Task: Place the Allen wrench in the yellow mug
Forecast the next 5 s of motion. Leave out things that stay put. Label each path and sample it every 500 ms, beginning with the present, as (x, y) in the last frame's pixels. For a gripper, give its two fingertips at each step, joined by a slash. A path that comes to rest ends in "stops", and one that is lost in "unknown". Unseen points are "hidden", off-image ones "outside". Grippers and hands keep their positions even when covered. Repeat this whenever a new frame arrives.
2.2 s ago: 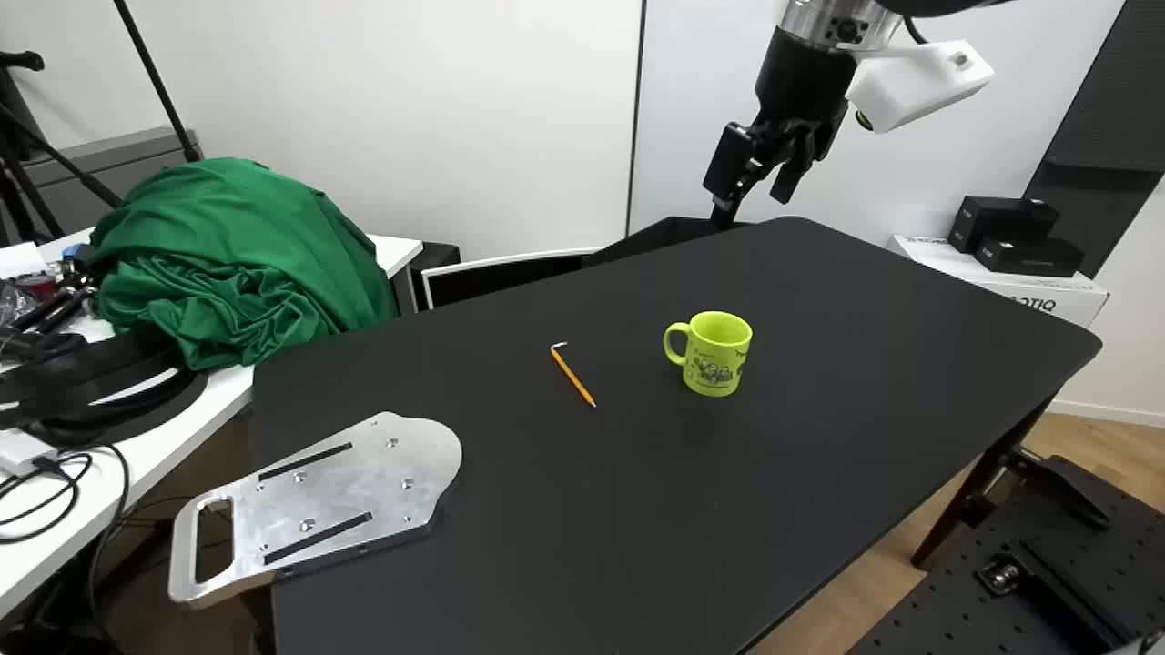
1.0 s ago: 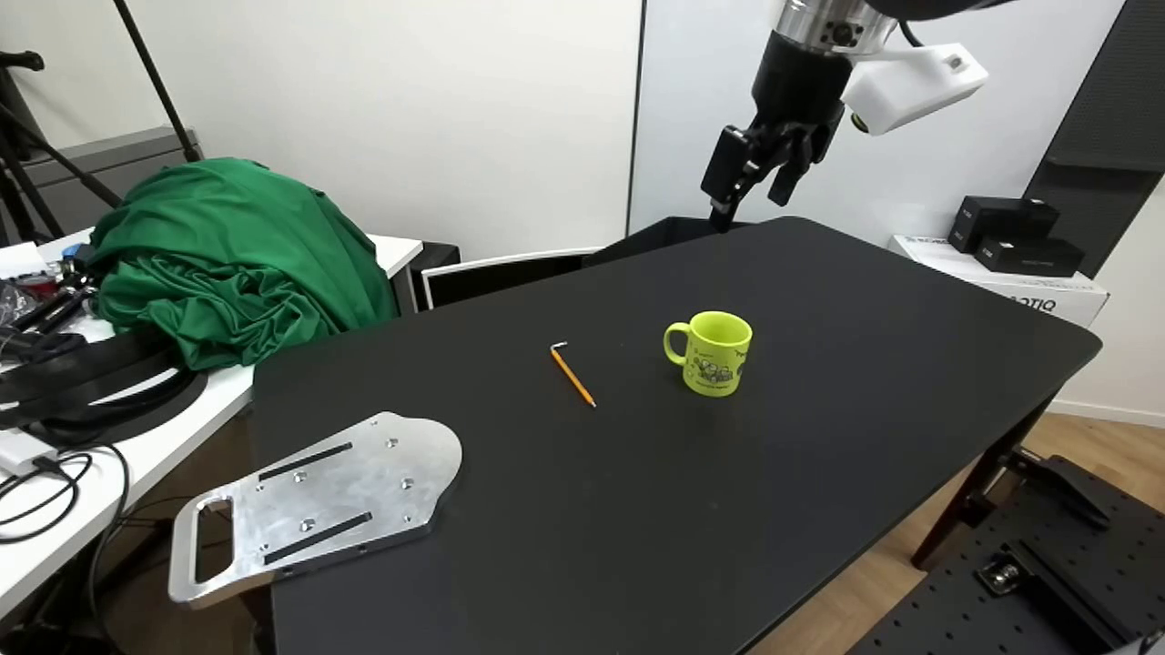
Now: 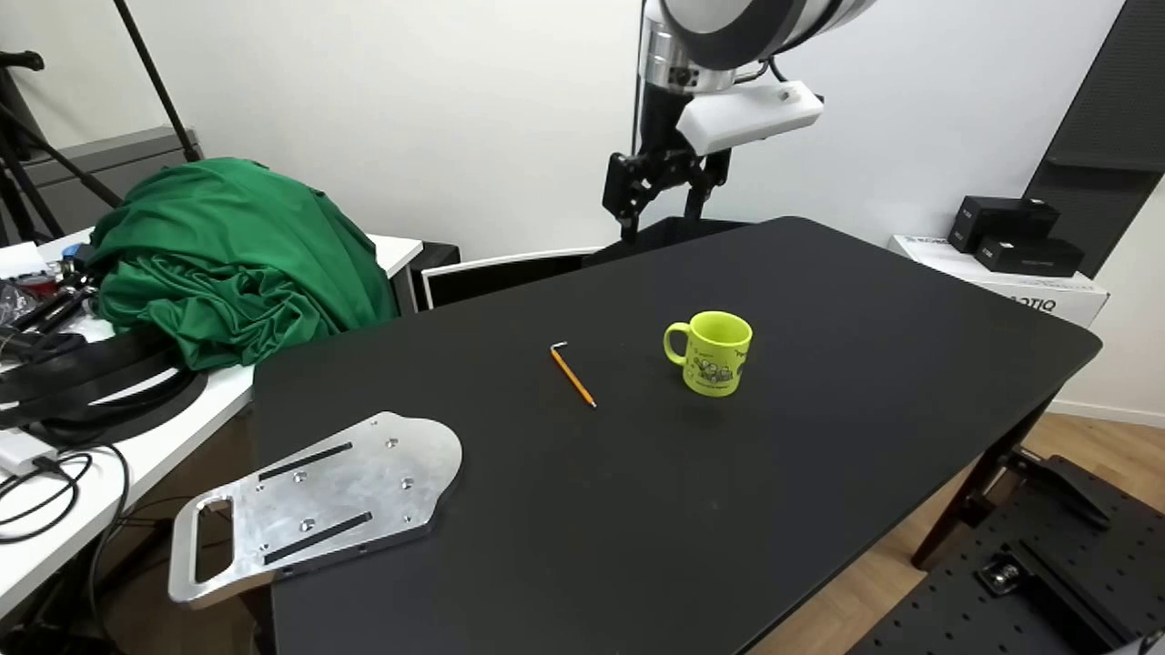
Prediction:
gripper: (688, 218)/(631, 238) (623, 229)/(563, 245) (564, 247)/(504, 261) (553, 270)/(498, 284) (555, 284)/(502, 299) (555, 283)/(502, 298) (569, 299)/(518, 316) (578, 336)/(528, 354) (575, 356)/(525, 373) (561, 368)/(536, 377) (551, 369)/(545, 371)

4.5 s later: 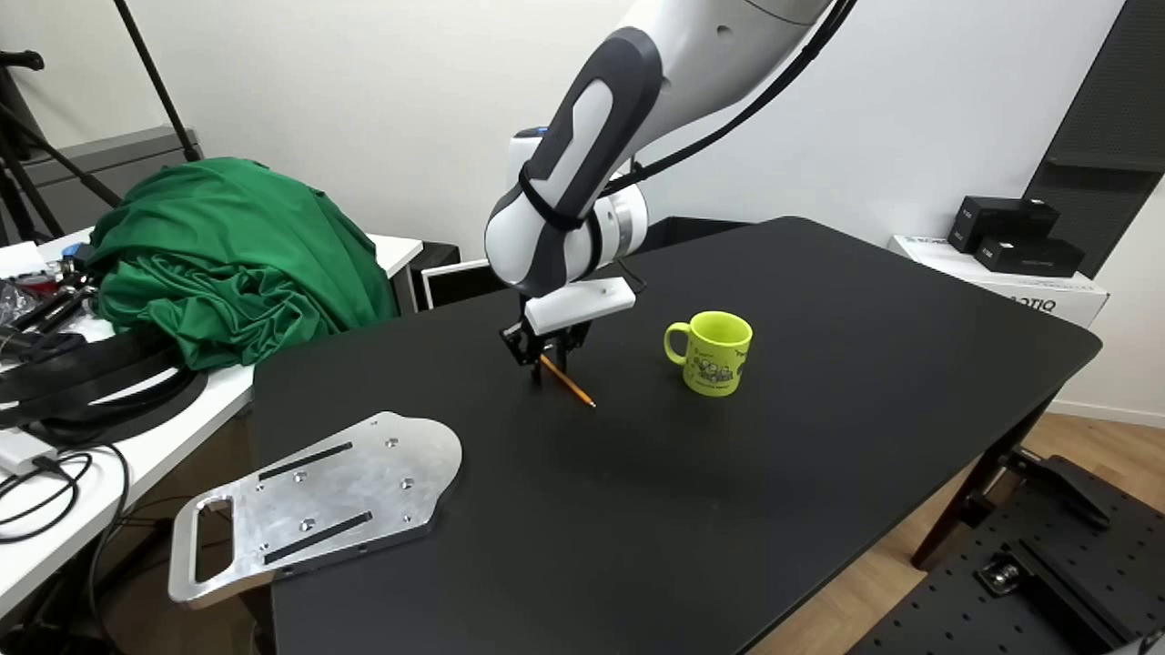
orange Allen wrench: (564, 378) (557, 358) (550, 338) (576, 306) (603, 274) (642, 272) (672, 282) (697, 293) (711, 302) (717, 312) (716, 331)
gripper: (560, 368)/(536, 376) (551, 369)/(546, 371) (546, 325)/(540, 326) (556, 275)/(551, 276) (599, 261)/(593, 260) (643, 267)/(637, 265) (668, 293)/(662, 291) (694, 300)/(688, 298) (709, 307)/(702, 305) (715, 316)/(708, 315) (716, 336)/(709, 334)

